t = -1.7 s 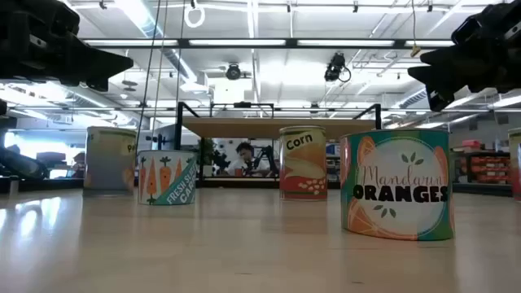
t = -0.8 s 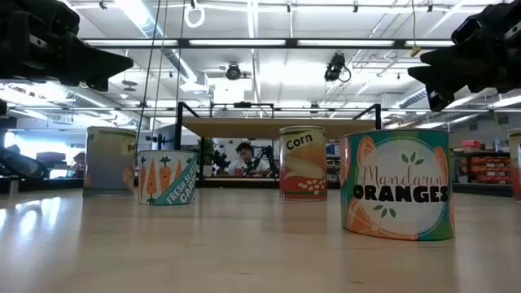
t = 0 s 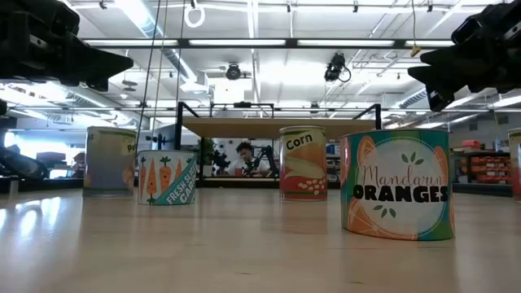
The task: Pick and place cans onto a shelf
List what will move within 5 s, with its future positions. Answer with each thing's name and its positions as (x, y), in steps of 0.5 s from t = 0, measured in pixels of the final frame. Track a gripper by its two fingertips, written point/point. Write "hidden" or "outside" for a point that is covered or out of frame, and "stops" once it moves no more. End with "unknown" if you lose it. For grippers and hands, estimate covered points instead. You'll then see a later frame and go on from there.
corn can: (519, 164) (519, 164) (519, 164) (519, 164) (519, 164) (519, 164) (519, 164) (519, 165) (509, 158) (454, 123) (330, 74)
robot's right gripper: (417, 63)/(407, 74) (417, 63)/(407, 74) (411, 36)/(402, 48) (392, 3)/(388, 19) (406, 57)/(413, 70) (453, 92)/(465, 102) outside/(492, 126) outside outside (501, 96)/(460, 108) (332, 61)/(336, 66)

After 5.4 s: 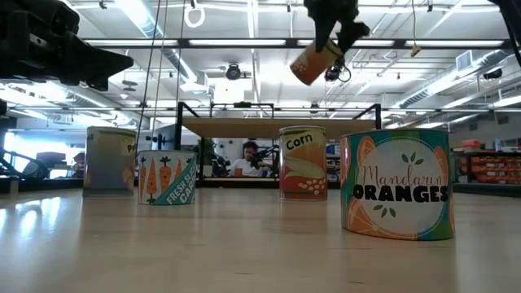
corn can: (316, 61) (330, 81) (340, 87) (350, 92) (344, 97) (338, 99) stops
robot's right gripper: (319, 52)/(335, 61) (328, 65)/(349, 79) (361, 66)/(385, 79) (347, 75)/(373, 89) (332, 81)/(357, 93) (328, 81)/(350, 90) (324, 46)/(341, 54) (320, 41)/(316, 54) (319, 126)/(300, 133) (311, 123)/(292, 128) (307, 140)/(289, 147)

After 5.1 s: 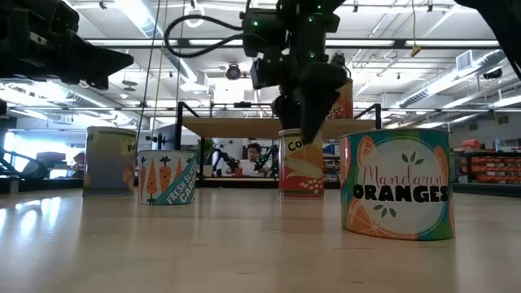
corn can: (301, 164) (280, 121) (290, 84) (317, 90) (330, 105) (328, 105) (332, 108) stops
robot's right gripper: (307, 143)/(290, 149) (294, 138)/(291, 148) (267, 50)/(285, 62) (312, 93)/(332, 95) (321, 106)/(343, 108) (319, 104)/(343, 106) (322, 106)/(346, 108) (319, 106)/(345, 108) (321, 94)/(347, 96) (306, 1)/(321, 19) outside

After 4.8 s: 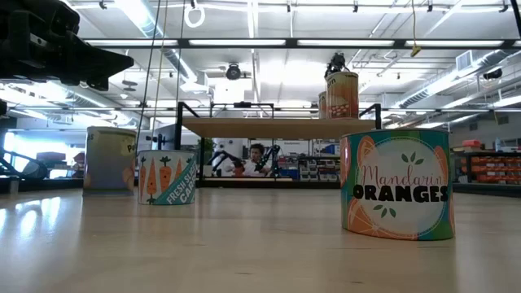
peaches can: hidden hidden hidden hidden hidden hidden (344, 38) (291, 78) (292, 86) (297, 98) (297, 103)
robot's left gripper: (135, 69)/(134, 69) (135, 70)/(134, 69) (135, 70)/(134, 69) (135, 70)/(134, 69) (135, 70)/(134, 69) (135, 70)/(134, 69) (135, 70)/(134, 69) (135, 70)/(134, 69) (135, 53)/(134, 51) (131, 17)/(130, 14) outside
robot's right gripper: outside outside outside outside outside outside outside/(353, 36) (280, 59)/(301, 71) (283, 72)/(305, 79) (282, 88)/(303, 93) (282, 92)/(302, 95)

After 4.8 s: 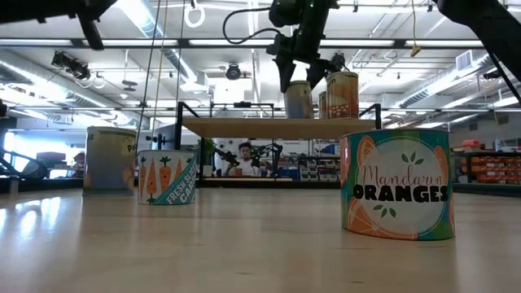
peaches can: (110, 161) (110, 161) (110, 161) (110, 161) (110, 161) (110, 161) (110, 161) (110, 161) (171, 161) (207, 161) (215, 162)
robot's left gripper: outside (153, 6)/outside (155, 4)/outside (156, 13)/outside (155, 13)/outside (146, 54)/(144, 38) (119, 84)/(114, 71) (97, 131)/(92, 123) (146, 147)/(140, 143) (210, 121)/(212, 110) (179, 32)/(181, 11)
robot's right gripper: (283, 92)/(304, 96) (283, 92)/(302, 95) (281, 100)/(300, 103) (279, 103)/(300, 106) (283, 96)/(304, 98) (286, 80)/(307, 83) (283, 23)/(304, 35) (279, 3)/(301, 20) outside/(301, 9) (299, 1)/(295, 22) (244, 51)/(240, 76)

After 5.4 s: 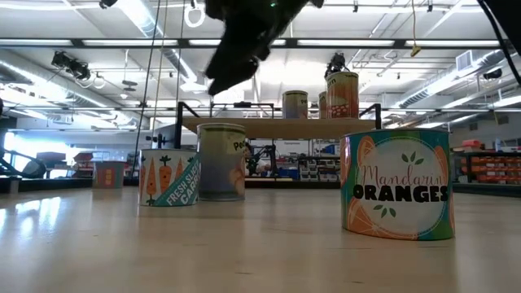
peaches can: (221, 162) (223, 162) (241, 106) (267, 58) (299, 89) (299, 98) stops
sliced carrots can: (169, 177) (169, 177) (169, 177) (169, 177) (169, 177) (169, 177) (169, 177) (169, 177) (169, 177) (176, 177) (203, 177)
robot's left gripper: (155, 4)/outside outside (149, 1)/outside outside outside outside outside outside (138, 101)/(118, 84) (126, 176)/(107, 175) (187, 174)/(188, 175)
robot's right gripper: (212, 77)/(213, 94) (208, 127)/(212, 134) (221, 144)/(226, 150) (263, 42)/(275, 53) (286, 84)/(302, 91) (287, 89)/(305, 95) (283, 49)/(301, 58) outside outside outside outside

